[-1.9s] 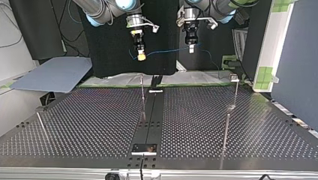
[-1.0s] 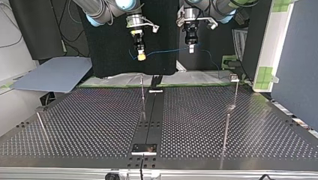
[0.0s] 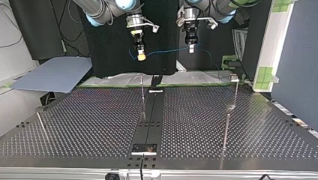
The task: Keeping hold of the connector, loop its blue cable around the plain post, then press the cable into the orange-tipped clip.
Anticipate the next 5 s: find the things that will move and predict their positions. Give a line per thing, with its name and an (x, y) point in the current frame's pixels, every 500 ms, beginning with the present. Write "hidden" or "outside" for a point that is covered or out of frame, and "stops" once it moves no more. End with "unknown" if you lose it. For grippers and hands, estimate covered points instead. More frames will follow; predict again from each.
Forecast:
blue cable with connector: (163, 52) (163, 52) (163, 52) (163, 52) (163, 52) (163, 51) (163, 50) (164, 48) (165, 45) (166, 46) (165, 57)
robot's left gripper: (191, 52) (191, 52) (191, 52) (191, 52) (191, 52) (192, 52) (192, 47) (192, 46) (192, 46) (195, 46) (195, 57)
robot's right gripper: (142, 57) (142, 57) (142, 57) (142, 57) (142, 57) (142, 57) (142, 57) (144, 53) (144, 49) (143, 51) (143, 62)

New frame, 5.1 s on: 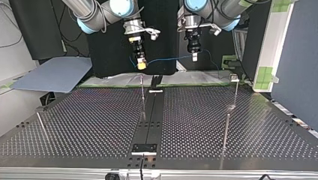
blue cable with connector: (164, 59) (164, 74) (171, 85) (181, 95) (188, 106) (192, 117) (199, 125) (199, 121) (193, 120) (190, 117) (190, 114)
robot's left gripper: (195, 60) (201, 72) (215, 85) (235, 99) (248, 119) (256, 140) (273, 150) (272, 145) (258, 138) (245, 130) (242, 127)
robot's right gripper: (143, 65) (136, 81) (130, 92) (135, 98) (140, 102) (142, 108) (139, 111) (139, 110) (139, 108) (145, 99) (150, 90)

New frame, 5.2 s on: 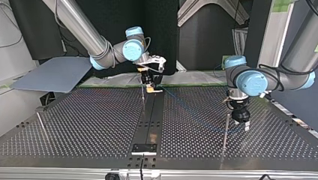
blue cable with connector: (191, 112) (191, 111) (190, 108) (189, 104) (188, 100) stops
robot's left gripper: (243, 127) (238, 126) (237, 125) (237, 125) stops
robot's right gripper: (151, 88) (153, 80) (153, 73) (148, 63) (141, 56) (137, 50) (134, 52) (131, 51) (127, 51) (124, 59) (122, 61)

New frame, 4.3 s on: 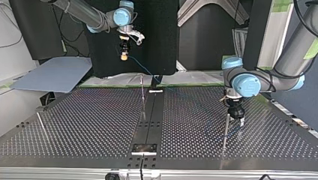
robot's left gripper: (238, 123) (238, 122) (238, 122) (240, 119) (235, 114) (230, 109) (233, 100) (252, 111) (279, 120) (262, 124) (235, 109)

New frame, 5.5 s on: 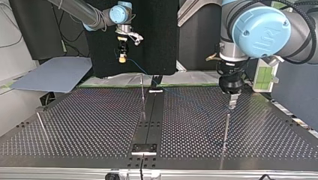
robot's left gripper: (230, 98) (233, 92) (242, 90) (242, 90) (229, 96) (214, 100) (194, 97) (193, 101) (197, 110) (204, 112) (208, 115)

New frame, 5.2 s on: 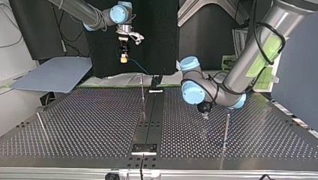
robot's left gripper: (208, 115) (202, 108) (197, 105) (185, 96) (175, 88) (165, 83) (159, 76) (154, 75) (152, 74) (156, 78) (151, 77)

